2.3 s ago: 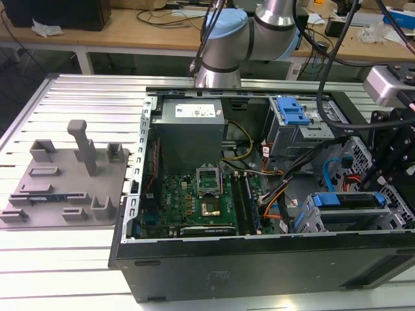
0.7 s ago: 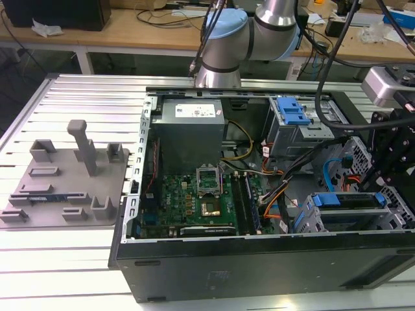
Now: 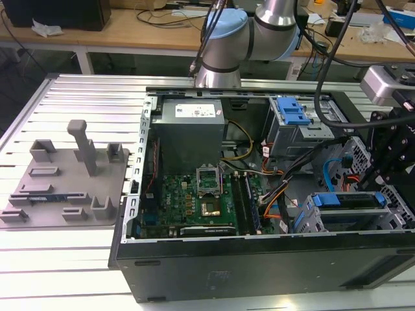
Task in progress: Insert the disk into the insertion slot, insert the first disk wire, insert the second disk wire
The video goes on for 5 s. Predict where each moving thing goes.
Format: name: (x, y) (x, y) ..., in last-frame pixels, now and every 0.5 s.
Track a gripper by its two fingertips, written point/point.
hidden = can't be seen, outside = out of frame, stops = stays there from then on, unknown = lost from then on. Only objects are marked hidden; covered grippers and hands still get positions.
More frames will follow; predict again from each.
gripper: (369, 183)/(371, 186) (369, 184)/(371, 187) (369, 185)/(371, 188) (369, 186)/(371, 189) (368, 187)/(370, 191) (367, 188)/(369, 192) (366, 189)/(368, 193) (365, 191)/(367, 194) (365, 188)/(369, 196) (372, 179)/(376, 186) (372, 178)/(377, 186)

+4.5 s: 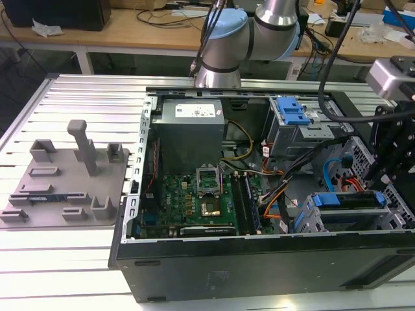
gripper: (372, 179)/(376, 186) (372, 178)/(377, 186) (372, 178)/(377, 186) (372, 178)/(377, 186) (378, 166)/(383, 173) (375, 156)/(384, 168) (375, 154)/(385, 167) (367, 148)/(377, 159) (356, 152)/(365, 163) (352, 153)/(361, 164) (346, 152)/(355, 162)

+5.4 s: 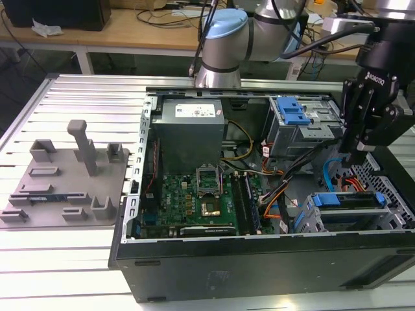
gripper: (347, 152)/(355, 162) (347, 152)/(356, 161) (346, 154)/(355, 163) (345, 155)/(354, 164) (345, 156)/(354, 165) (346, 157)/(355, 165) (347, 158)/(353, 165) (348, 161)/(351, 163) (349, 162)/(351, 164) (350, 167)/(352, 169) (349, 168)/(351, 171)

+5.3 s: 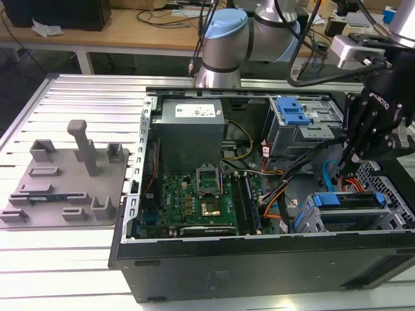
blue SATA data cable: (332, 172) (332, 172) (332, 172) (333, 173) (335, 176) (337, 177) stops
gripper: (348, 167)/(349, 170) (346, 166)/(348, 169) (347, 167)/(348, 170) (348, 169)/(349, 172) (351, 177)/(353, 180) (355, 179)/(356, 182) (357, 180)/(359, 184) (358, 183)/(360, 186) stops

